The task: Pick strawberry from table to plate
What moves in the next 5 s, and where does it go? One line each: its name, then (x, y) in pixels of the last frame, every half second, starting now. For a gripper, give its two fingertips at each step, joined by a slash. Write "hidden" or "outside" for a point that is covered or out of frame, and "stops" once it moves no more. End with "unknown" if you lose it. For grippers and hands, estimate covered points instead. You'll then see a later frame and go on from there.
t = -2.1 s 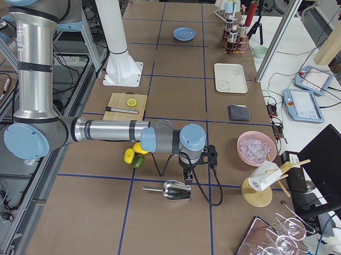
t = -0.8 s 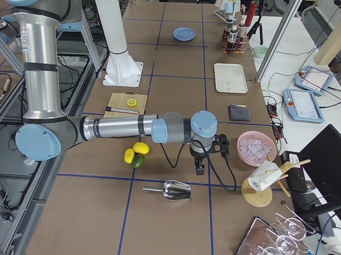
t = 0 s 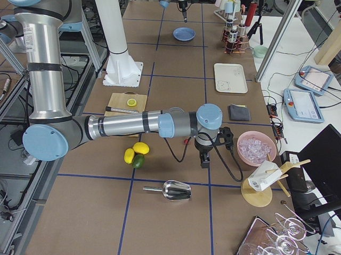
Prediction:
blue plate: (184, 34) (184, 34) (183, 35) (183, 35) (186, 43) (190, 51) (191, 57) (183, 71) (182, 72) (181, 74) (180, 75)
robot's left gripper: (185, 20)/(185, 23) (183, 27)/(183, 30) (183, 30)/(183, 31) (181, 30)/(181, 31) (184, 25)/(184, 25) (189, 39)/(189, 39) (184, 57)/(185, 57) (177, 66)/(177, 66) (174, 66)/(175, 68) (178, 55)/(181, 58) (186, 45)/(190, 48)
robot's right gripper: (200, 146)/(203, 165) (201, 145)/(204, 163) (201, 145)/(204, 163) (201, 145)/(204, 163) (200, 144)/(203, 162) (202, 131)/(203, 148) (203, 123)/(203, 139) (201, 123)/(201, 138) (200, 122)/(200, 137) (196, 126)/(196, 140) (189, 131)/(189, 144)

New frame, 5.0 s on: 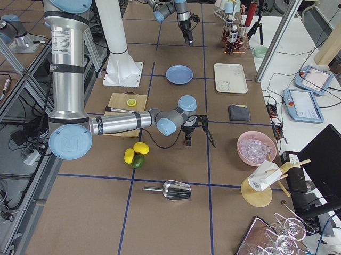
robot's left gripper: (186, 45)/(190, 47) (187, 42)/(191, 45) (187, 43)/(191, 45) (187, 43)/(190, 45) (192, 35)/(194, 38) (198, 20)/(199, 25) (202, 8)/(201, 14) (202, 5)/(201, 11) stops
robot's right gripper: (188, 132)/(189, 145) (187, 135)/(187, 148) (187, 138)/(187, 146) (190, 134)/(190, 138) (197, 99)/(197, 103) (187, 73)/(186, 76) (182, 70)/(182, 74) (182, 71)/(182, 74) (182, 69)/(182, 75) (185, 64)/(184, 73) (192, 69)/(192, 78)

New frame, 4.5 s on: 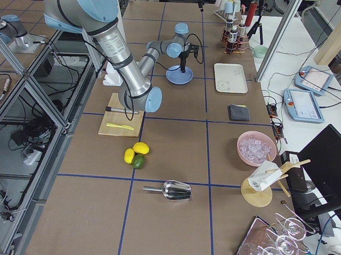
robot's left gripper: (203, 6)/(201, 12) (203, 4)/(201, 10) outside/(200, 3) outside/(197, 0) outside/(192, 2) stops
robot's right gripper: (184, 64)/(183, 73) (192, 69)/(192, 78) (199, 91)/(203, 103) (201, 130)/(207, 145) (195, 145)/(200, 162) (192, 159)/(193, 178) (188, 168)/(189, 188) stops

